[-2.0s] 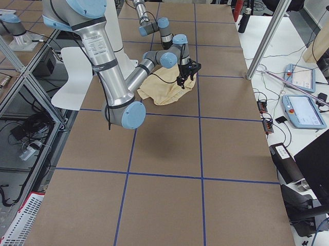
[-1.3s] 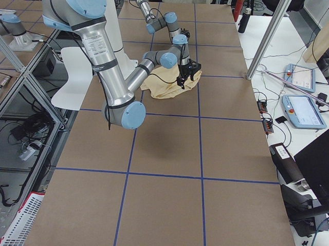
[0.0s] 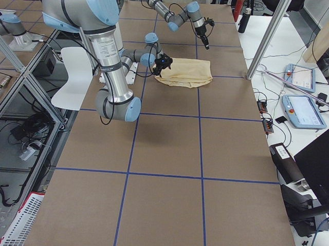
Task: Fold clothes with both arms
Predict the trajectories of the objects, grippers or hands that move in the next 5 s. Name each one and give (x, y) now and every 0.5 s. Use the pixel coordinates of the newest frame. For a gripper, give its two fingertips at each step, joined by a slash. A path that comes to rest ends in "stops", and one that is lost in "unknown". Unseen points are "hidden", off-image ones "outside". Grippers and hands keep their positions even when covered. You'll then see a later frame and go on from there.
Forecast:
robot's left gripper: (207, 48)/(208, 50) (206, 47)/(208, 48) (206, 47)/(207, 48) (206, 46)/(207, 48) (206, 46)/(207, 47) (202, 45)/(203, 46) (179, 50)/(180, 50) (164, 56)/(166, 57) (160, 58)/(162, 59) (158, 59)/(160, 60) (157, 60)/(158, 60)
robot's right gripper: (171, 69)/(162, 77) (165, 72)/(156, 79) (164, 75)/(156, 81) (163, 77)/(158, 81) (161, 79)/(161, 79) (161, 77)/(161, 77) (157, 78)/(157, 79) stops

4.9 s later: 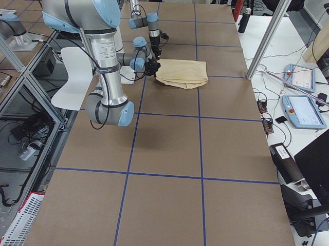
pale yellow shirt: (181, 73) (181, 73) (179, 72) (177, 70) (182, 71) (186, 72) (188, 72) stops
robot's left gripper: (157, 59)/(159, 60) (157, 60)/(157, 60) (155, 57)/(155, 57) (151, 48)/(151, 48) (175, 48)/(175, 48) (194, 49)/(194, 49) (204, 51)/(206, 52) (210, 44)/(212, 46) (212, 29)/(212, 30) (213, 7)/(211, 9) outside
robot's right gripper: (156, 77)/(155, 77) (156, 76)/(155, 77) (155, 75)/(155, 75) (155, 68)/(155, 69) (175, 67)/(175, 67) (193, 74)/(193, 74) (211, 75)/(207, 78) (226, 75)/(218, 83) (233, 95)/(229, 106) (235, 123)/(237, 138) (224, 145)/(227, 163)

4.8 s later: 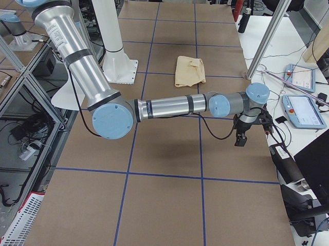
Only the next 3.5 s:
robot's right gripper: (231, 138)/(235, 155) (214, 147)/(217, 165) (203, 150)/(206, 168) (202, 149)/(205, 167) (190, 150)/(192, 168) (188, 149)/(188, 166) (186, 151)/(187, 168) (185, 152)/(186, 169)

